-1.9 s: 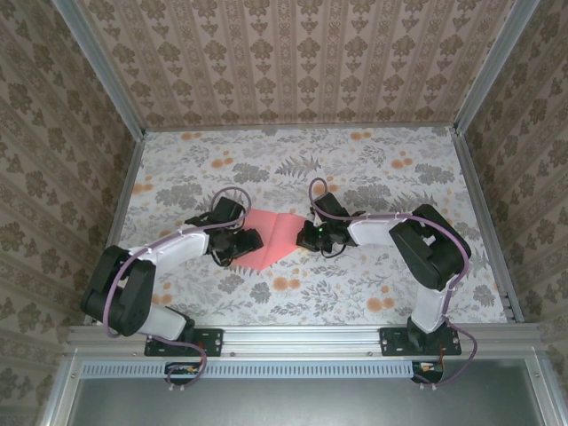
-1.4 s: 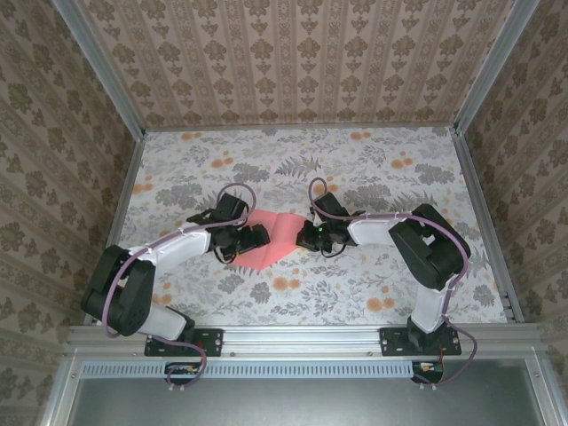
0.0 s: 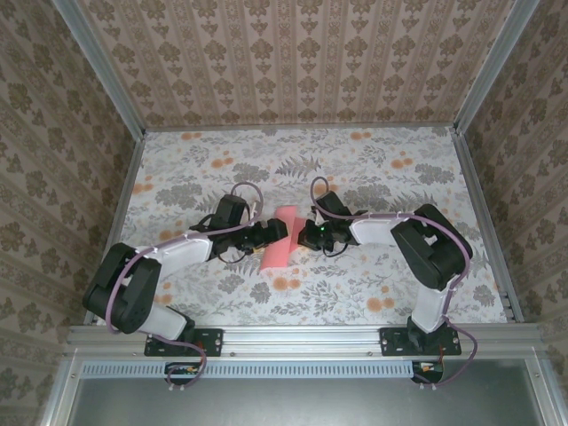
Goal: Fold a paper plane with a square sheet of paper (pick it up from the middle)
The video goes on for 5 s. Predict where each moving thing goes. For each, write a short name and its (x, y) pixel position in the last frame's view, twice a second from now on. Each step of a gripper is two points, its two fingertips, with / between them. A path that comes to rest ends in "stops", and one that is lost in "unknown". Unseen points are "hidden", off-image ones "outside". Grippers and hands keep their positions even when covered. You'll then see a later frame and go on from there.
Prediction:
pink paper sheet: (282, 236) (282, 241) (283, 243) (286, 244) (289, 246) (291, 245) (290, 246) (287, 248) (284, 249) (281, 249) (280, 246)
robot's left gripper: (268, 243)/(287, 234) (259, 237)/(274, 228) (221, 246)/(232, 234) (221, 251)/(231, 239) (239, 248)/(249, 240) (279, 238)/(281, 237) (281, 241)/(282, 241) (270, 245)/(271, 245) stops
robot's right gripper: (299, 243)/(299, 243) (314, 231)/(315, 231) (259, 256)/(259, 256) (259, 265)/(259, 265) (268, 260)/(268, 260) (300, 250)/(310, 254) (304, 249)/(314, 255) (300, 261)/(310, 265) (297, 270)/(304, 274) (290, 271)/(298, 274) (280, 261)/(289, 265)

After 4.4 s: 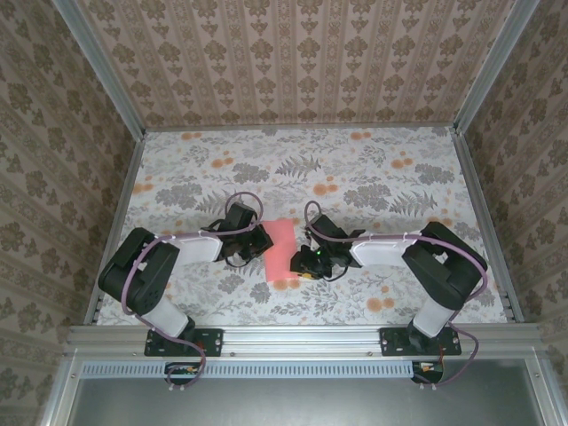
robot's left gripper: (269, 245)/(269, 245) (269, 246)/(270, 245) (269, 246)/(270, 245) (269, 246)/(270, 245) (269, 245)/(270, 245) (269, 245)/(271, 244) (265, 230)/(267, 228) (272, 237)/(273, 236) stops
robot's right gripper: (291, 271)/(299, 274) (282, 264)/(291, 267) (277, 247)/(289, 252) (278, 252)/(291, 258) (289, 264)/(297, 268) (295, 268)/(296, 268) (300, 271)/(301, 271) (293, 263)/(294, 263) (279, 253)/(279, 253) stops

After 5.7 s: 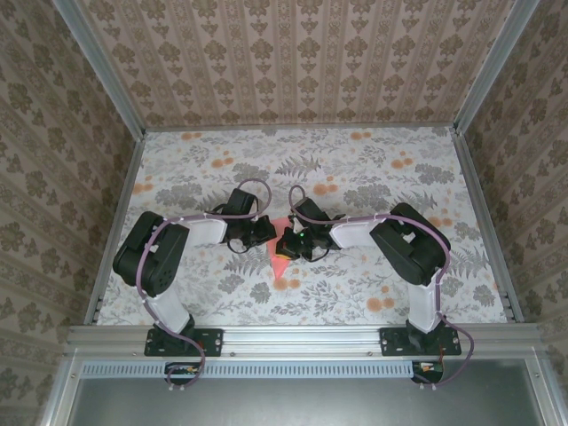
robot's left gripper: (273, 237)/(274, 236) (273, 237)/(274, 236) (253, 228)/(258, 225) (256, 238)/(259, 235) (270, 247)/(271, 247) (271, 250)/(271, 250) (270, 252)/(270, 252) (272, 250)/(272, 250) (275, 246)/(276, 246) (285, 263)/(285, 263) (284, 265)/(284, 265)
robot's right gripper: (276, 254)/(276, 254) (276, 254)/(276, 255) (270, 251)/(277, 254) (273, 252)/(277, 254) (277, 254)/(277, 254) (277, 254)/(277, 254) (277, 253)/(277, 253) (284, 251)/(284, 251) stops

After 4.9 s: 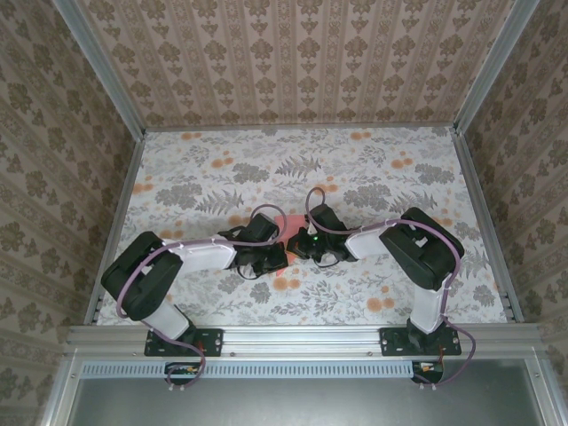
robot's left gripper: (285, 265)/(285, 265) (283, 267)/(283, 267) (278, 277)/(278, 277) (276, 267)/(276, 267) (281, 267)/(281, 267) (281, 267)/(281, 267) (281, 268)/(281, 267) (278, 265)/(279, 265) (281, 247)/(282, 246) (276, 247)/(277, 247) (276, 247)/(276, 247)
robot's right gripper: (288, 249)/(288, 249) (288, 249)/(288, 249) (288, 249)/(288, 249) (288, 249)/(288, 249) (288, 248)/(288, 248) (287, 253)/(288, 253) (300, 243)/(300, 243) (317, 230)/(318, 230) (309, 237)/(320, 244) (304, 244)/(313, 250) (299, 242)/(306, 247)

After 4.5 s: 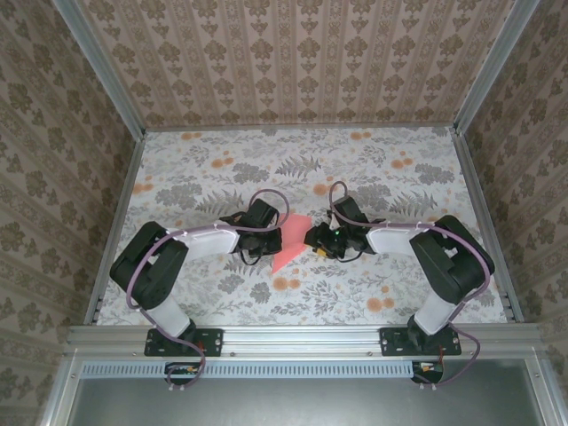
pink paper sheet: (292, 239) (292, 239) (292, 239) (301, 232) (308, 227) (310, 226) (311, 225) (310, 226) (310, 225) (311, 229) (311, 233)
robot's left gripper: (276, 247)/(276, 247) (276, 247)/(276, 247) (275, 247)/(276, 247) (266, 240)/(279, 239) (272, 233)/(299, 239) (271, 233)/(297, 242) (277, 235)/(298, 247) (289, 232)/(305, 247) (293, 234)/(301, 242) (297, 237)/(299, 240) (298, 242)/(299, 244)
robot's right gripper: (304, 244)/(313, 250) (299, 242)/(306, 247) (297, 242)/(301, 246) (304, 239)/(304, 239) (325, 231)/(325, 231) (316, 222)/(316, 222) (315, 228)/(315, 228) (312, 228)/(312, 228) (308, 225)/(312, 228) (308, 218)/(319, 230) (315, 216)/(331, 227)

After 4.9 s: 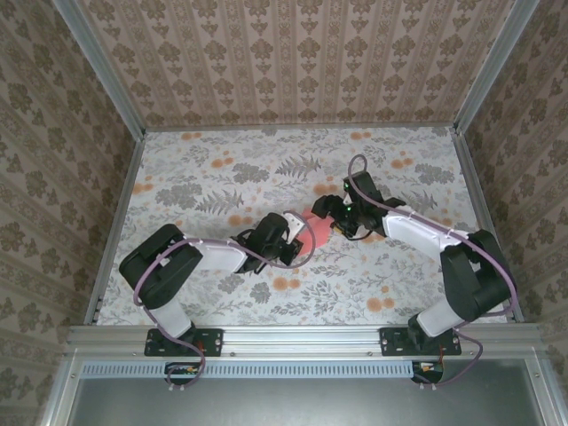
robot's right gripper: (314, 213)/(331, 225) (311, 230)/(324, 237) (306, 229)/(317, 235) stops

